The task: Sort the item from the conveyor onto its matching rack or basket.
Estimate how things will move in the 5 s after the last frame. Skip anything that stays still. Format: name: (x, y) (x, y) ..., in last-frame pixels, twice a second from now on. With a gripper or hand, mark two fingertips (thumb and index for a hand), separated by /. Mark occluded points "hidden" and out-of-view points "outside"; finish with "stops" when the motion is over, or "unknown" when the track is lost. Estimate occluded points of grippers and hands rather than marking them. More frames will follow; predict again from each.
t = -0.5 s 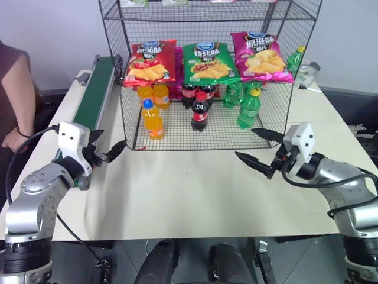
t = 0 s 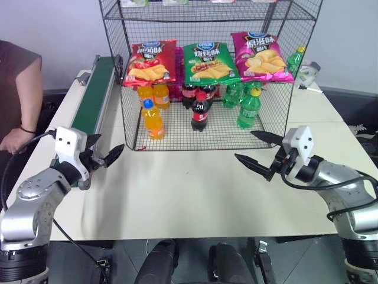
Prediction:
orange soda bottle with blue cap: (153, 120) (153, 120) (153, 120) (149, 118) (128, 109) (94, 77) (93, 64) (89, 59) (85, 67) (79, 76) (74, 89)
left gripper: (101, 134)/(125, 144) (99, 135)/(123, 144) (98, 135)/(122, 144) (96, 133)/(121, 143) (94, 132)/(119, 141) (81, 132)/(108, 139) (62, 131)/(90, 136) (33, 131)/(67, 130) (30, 126)/(64, 124) (36, 128)/(70, 126) (35, 130)/(69, 128)
right gripper: (234, 154)/(250, 132) (232, 154)/(247, 132) (230, 155)/(245, 132) (227, 154)/(241, 131) (226, 154)/(239, 131) (224, 152)/(237, 129) (222, 150)/(235, 126) (220, 146)/(233, 123) (219, 149)/(233, 126) (217, 150)/(231, 127) (210, 153)/(224, 129)
person's hand: (4, 144)/(1, 151) (40, 123)/(43, 127) (76, 102)/(84, 103) (139, 103)/(153, 104) (112, 92)/(130, 86) (79, 59)/(98, 52) (79, 50)/(95, 46) (67, 49)/(91, 40) (28, 120)/(18, 131) (15, 130)/(10, 141) (12, 132)/(7, 142)

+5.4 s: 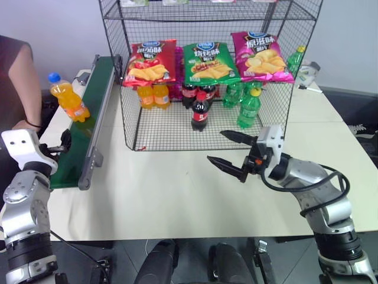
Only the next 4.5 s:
orange soda bottle with blue cap: (69, 99) (62, 113) (53, 131) (56, 131) (106, 127) (148, 125) (151, 124) (154, 123) stops
left gripper: (34, 131)/(68, 129) (34, 130)/(68, 128) (37, 127)/(67, 125) (38, 121)/(66, 118) (91, 117)/(115, 117) (136, 114)/(156, 116) (135, 112)/(156, 114) (134, 109)/(157, 112) (130, 110)/(154, 115) (125, 125)/(146, 135)
right gripper: (207, 157)/(220, 132) (206, 157)/(219, 132) (206, 158)/(219, 133) (206, 159)/(219, 134) (212, 154)/(226, 130) (218, 149)/(233, 126) (219, 148)/(235, 125) stops

